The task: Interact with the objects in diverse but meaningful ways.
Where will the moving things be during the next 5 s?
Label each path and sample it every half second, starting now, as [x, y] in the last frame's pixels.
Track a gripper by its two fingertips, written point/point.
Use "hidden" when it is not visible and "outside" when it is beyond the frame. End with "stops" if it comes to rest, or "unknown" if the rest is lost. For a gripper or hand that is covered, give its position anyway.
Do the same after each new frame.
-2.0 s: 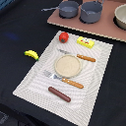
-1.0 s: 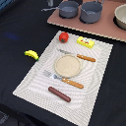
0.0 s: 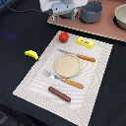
red toy tomato: [64, 37] [64, 37] [64, 37] [64, 37] [64, 37] [65, 38] [66, 35] [68, 35] [67, 45] [67, 55] [66, 60]
gripper: [57, 20]/[73, 16] [56, 25]/[72, 25] [55, 30]/[71, 30] [55, 35]/[70, 35] [56, 38]/[71, 38] [61, 40]/[70, 40] [63, 37]/[72, 37] [63, 37]/[73, 38] [62, 46]/[72, 48] [62, 56]/[72, 58] [61, 60]/[71, 63]

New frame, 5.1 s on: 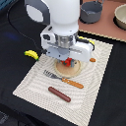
red toy tomato: [66, 61] [64, 59] [63, 58] stops
gripper: [61, 60]/[71, 63] [59, 58]/[75, 63] [55, 52]/[71, 58] [46, 48]/[62, 54] [37, 44]/[52, 51] [32, 44]/[49, 46] [30, 47]/[47, 43] [30, 50]/[43, 42] [31, 53]/[42, 43] [31, 55]/[42, 45] [30, 56]/[41, 46]

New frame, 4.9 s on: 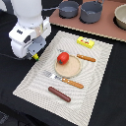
yellow toy banana: [32, 55] [32, 55] [32, 54] [33, 51] [33, 48] [37, 43] [45, 35] [53, 31] [57, 31] [59, 34] [61, 38]
gripper: [30, 56]/[41, 46] [29, 58]/[40, 49] [28, 60]/[39, 50] [31, 57]/[36, 53] [33, 53]/[36, 51] [36, 42]/[39, 40] [45, 36]/[48, 33] [53, 30]/[55, 28] [58, 30]/[60, 28] [61, 33]/[62, 31] [61, 37]/[63, 35]

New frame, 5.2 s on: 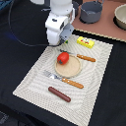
gripper: [62, 39]/[64, 37] [65, 42]/[67, 39] [67, 43]/[75, 35] [72, 39]/[84, 31] [75, 41]/[86, 32] [79, 40]/[90, 32] [82, 44]/[92, 35] [80, 46]/[90, 38] [79, 47]/[90, 39] [80, 47]/[88, 41] [83, 45]/[87, 42]

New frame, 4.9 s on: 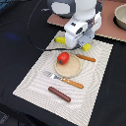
yellow toy butter block: [83, 44] [89, 40] [87, 37] [78, 41] [68, 51] [55, 63] [44, 73] [42, 77] [35, 84] [34, 88] [34, 88]
gripper: [82, 46]/[86, 42] [88, 41]/[93, 38] [85, 37]/[90, 34] [75, 40]/[81, 37] [65, 50]/[72, 47] [50, 62]/[59, 59] [38, 73]/[47, 69] [37, 77]/[45, 73] [28, 83]/[36, 79] [28, 86]/[37, 83] [30, 88]/[38, 84]

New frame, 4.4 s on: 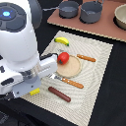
gripper: [28, 86]/[36, 82] [30, 88]/[38, 84] [28, 89]/[41, 83] [27, 89]/[46, 80] [33, 92]/[52, 81] [38, 95]/[56, 83] [47, 99]/[64, 86] [48, 99]/[65, 86] [48, 99]/[64, 86] [48, 99]/[64, 87] [51, 96]/[59, 90]

